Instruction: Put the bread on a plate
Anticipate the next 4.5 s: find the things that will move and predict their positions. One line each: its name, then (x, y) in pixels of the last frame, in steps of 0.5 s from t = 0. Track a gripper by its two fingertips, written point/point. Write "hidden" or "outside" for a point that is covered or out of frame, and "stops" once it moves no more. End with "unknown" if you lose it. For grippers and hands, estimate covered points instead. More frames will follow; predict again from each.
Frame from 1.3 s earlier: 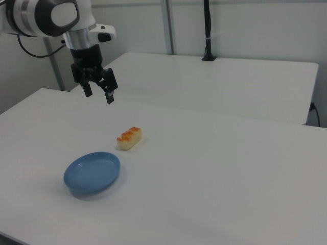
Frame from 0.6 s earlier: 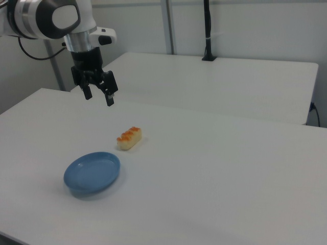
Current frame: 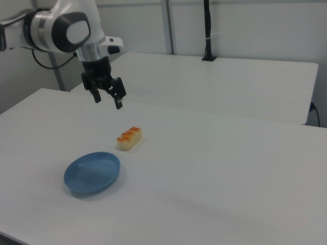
bread loaf with orange top: (129, 138) (129, 138) (129, 138) (127, 138) (121, 136) (112, 139) (101, 153) (99, 161) (99, 166) (99, 166)
gripper: (120, 108)/(101, 103) (126, 120)/(108, 116) (136, 131)/(120, 126) (139, 138)/(127, 136) (136, 132)/(127, 131) (121, 138)/(112, 136) (107, 156)/(98, 154) (107, 164)/(97, 162) (109, 163)/(90, 158) (108, 141)/(89, 137)

